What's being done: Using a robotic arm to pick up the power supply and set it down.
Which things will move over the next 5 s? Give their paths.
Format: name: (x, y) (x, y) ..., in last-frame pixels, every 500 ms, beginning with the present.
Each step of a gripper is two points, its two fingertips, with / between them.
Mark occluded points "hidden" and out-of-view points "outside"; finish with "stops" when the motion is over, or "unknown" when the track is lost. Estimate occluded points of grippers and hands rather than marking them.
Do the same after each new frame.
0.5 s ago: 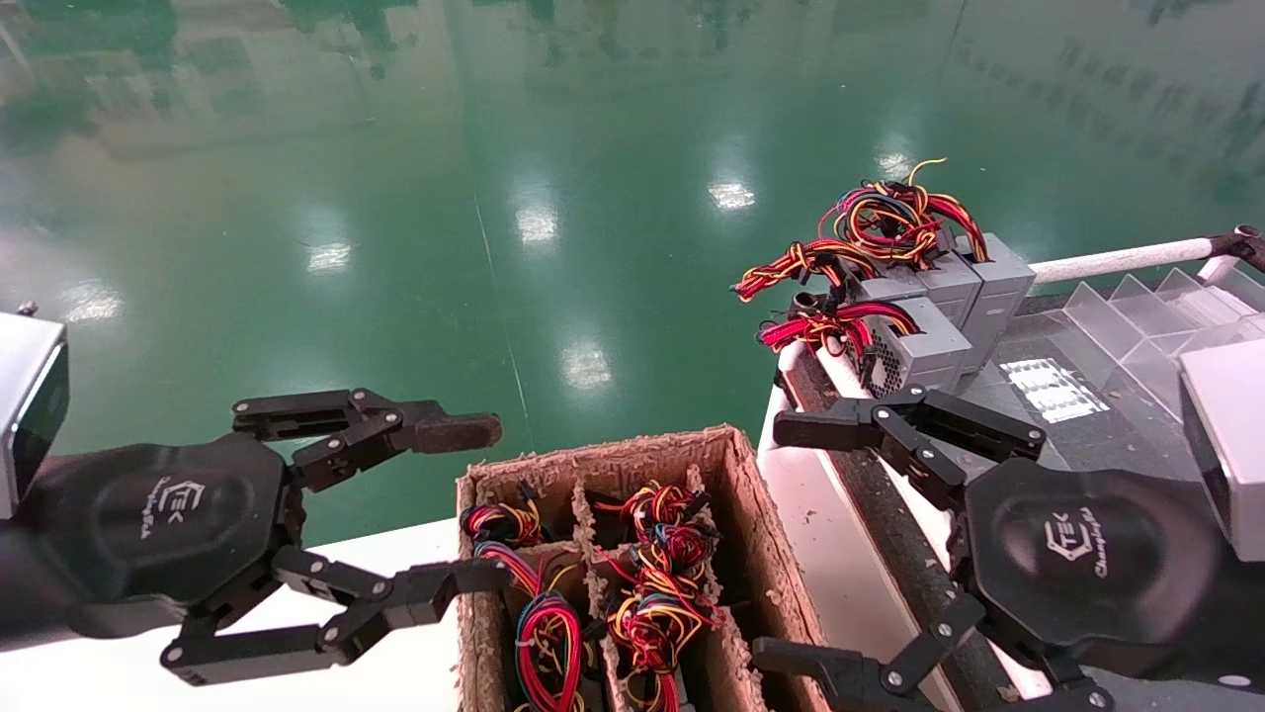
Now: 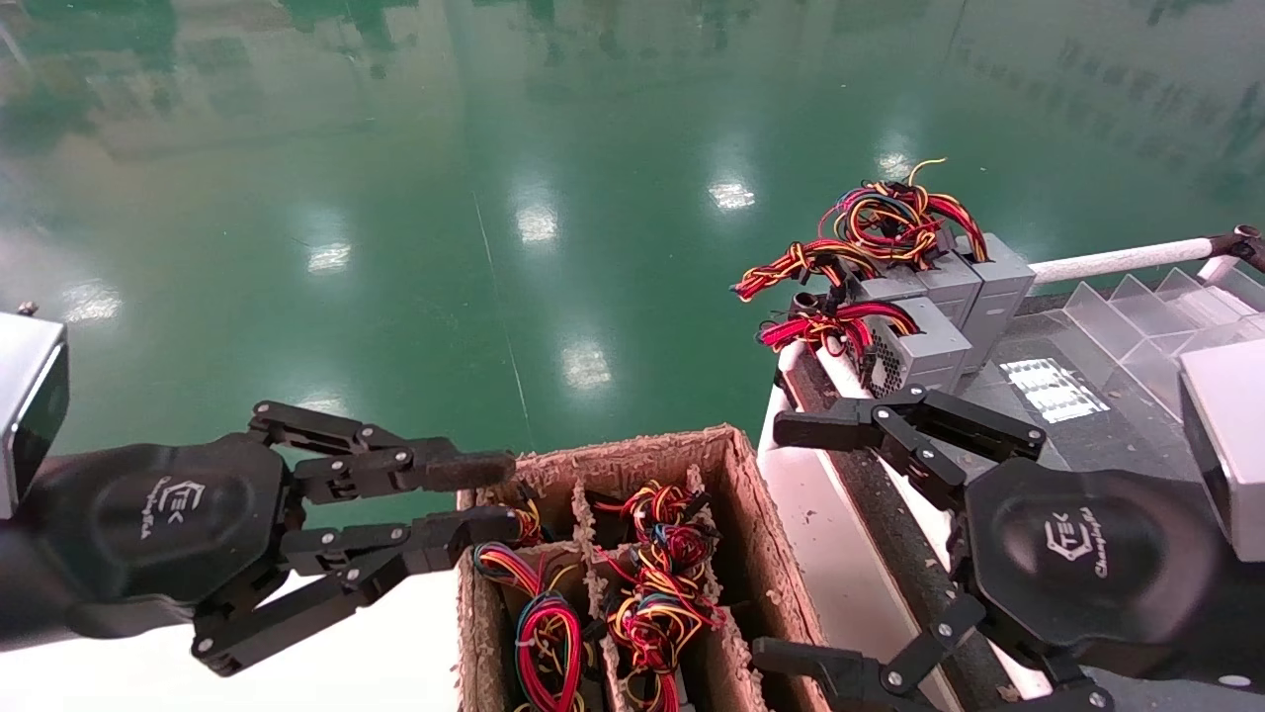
grey power supply with coloured cables: (664, 682) (664, 682) (664, 682) (664, 682) (664, 682) (664, 682) (664, 682) (664, 683) (663, 682) (666, 672) (685, 638)
robot's left gripper: (515, 531)/(513, 461) (518, 502)/(518, 486) (518, 504)/(518, 485) (513, 535)/(512, 457) (494, 585)/(494, 421) (477, 611)/(480, 406) stops
robot's right gripper: (762, 650)/(773, 470) (762, 650)/(773, 470) (763, 636)/(776, 466) (731, 686)/(742, 536) outside/(692, 613) outside/(678, 632) outside/(662, 623) (659, 653)/(663, 614) (662, 633)/(663, 623) (657, 605)/(658, 598) (682, 519)/(683, 512)

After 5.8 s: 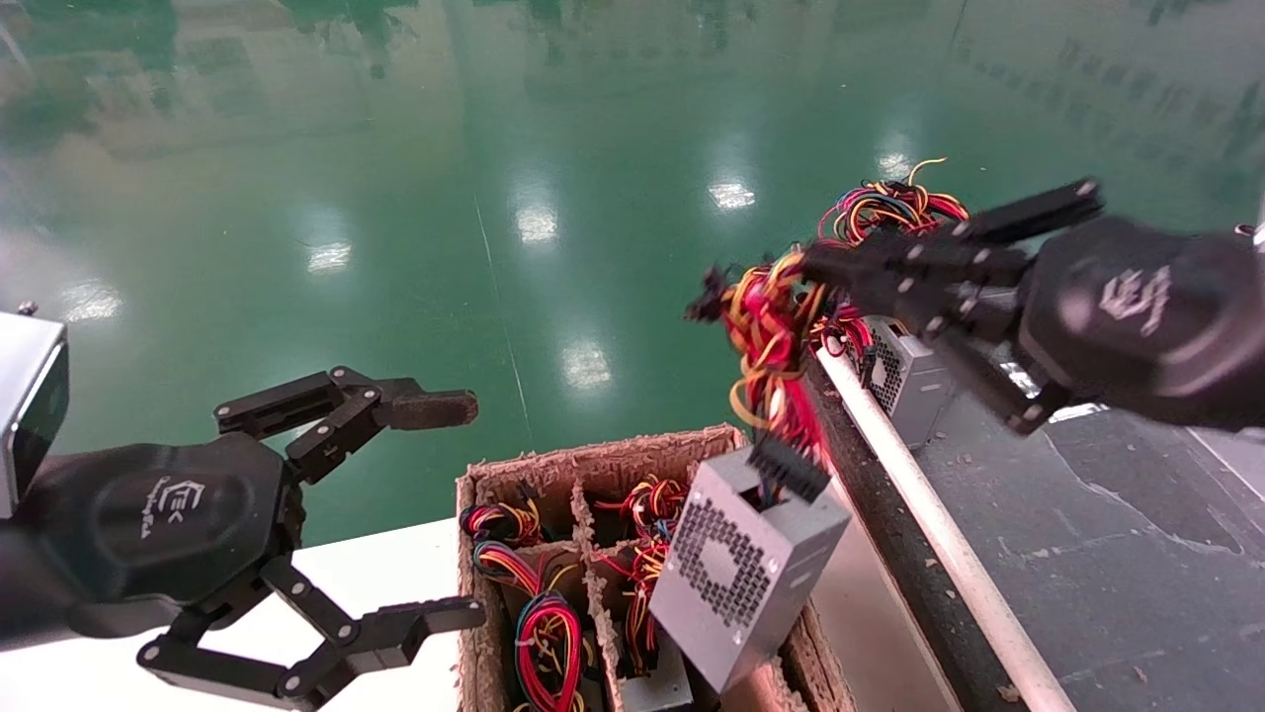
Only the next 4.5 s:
grey power supply with coloured cables: (751, 522) (836, 370) (994, 354) (1040, 369) (1032, 357) (1008, 334) (978, 328) (971, 336) stops
robot's right gripper: (809, 280)/(811, 273) (947, 140)/(951, 132) (1124, 105)/(1129, 99) (1197, 153)/(1202, 147) (1166, 170)/(1171, 165) (1068, 154)/(1072, 150) (1010, 154)/(1014, 150) (1007, 149)/(1015, 140) (979, 156)/(1009, 122) (921, 232)/(968, 161)

